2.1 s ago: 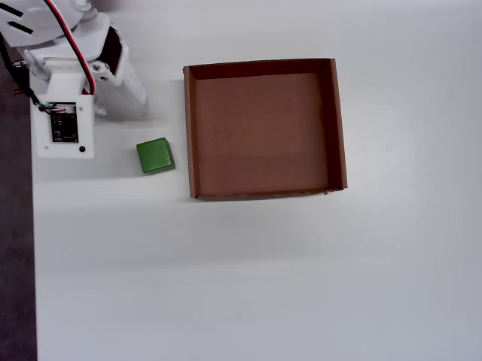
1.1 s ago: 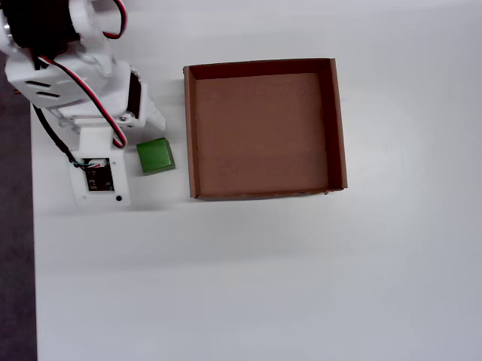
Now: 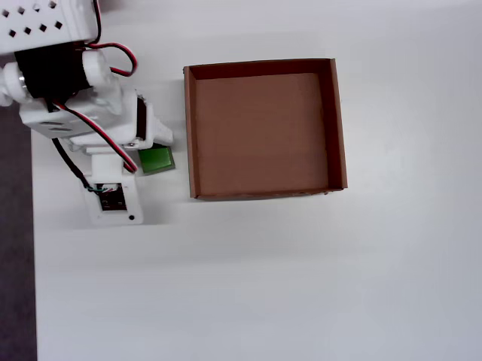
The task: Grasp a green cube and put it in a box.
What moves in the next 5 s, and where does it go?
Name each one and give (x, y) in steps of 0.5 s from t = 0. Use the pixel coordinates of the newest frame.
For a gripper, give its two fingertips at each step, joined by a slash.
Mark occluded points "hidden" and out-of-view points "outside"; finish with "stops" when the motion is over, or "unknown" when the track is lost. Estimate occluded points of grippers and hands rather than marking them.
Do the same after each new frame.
green cube: (155, 156) (155, 156) (155, 156) (155, 156) (155, 157) (156, 157) (155, 156) (165, 143) (188, 124) (213, 110) (227, 108)
gripper: (128, 155)/(150, 161) (132, 162)/(155, 167) (136, 176)/(159, 180) (144, 176)/(167, 179) (144, 176)/(158, 177) (144, 175)/(153, 177) (143, 176)/(152, 177) (148, 163)/(158, 164) (187, 143)/(197, 141) (215, 136)/(225, 133) (227, 126)/(237, 123)

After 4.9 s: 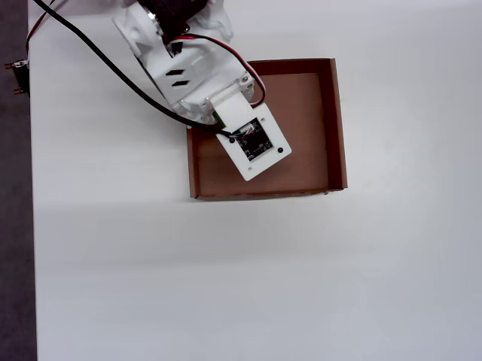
gripper: (227, 128)/(236, 125) (231, 122)/(239, 119) (231, 121)/(240, 118) (231, 121)/(240, 118) (224, 128)/(239, 124) (146, 114)/(163, 116) (100, 69)/(115, 75) (95, 61)/(108, 67) stops

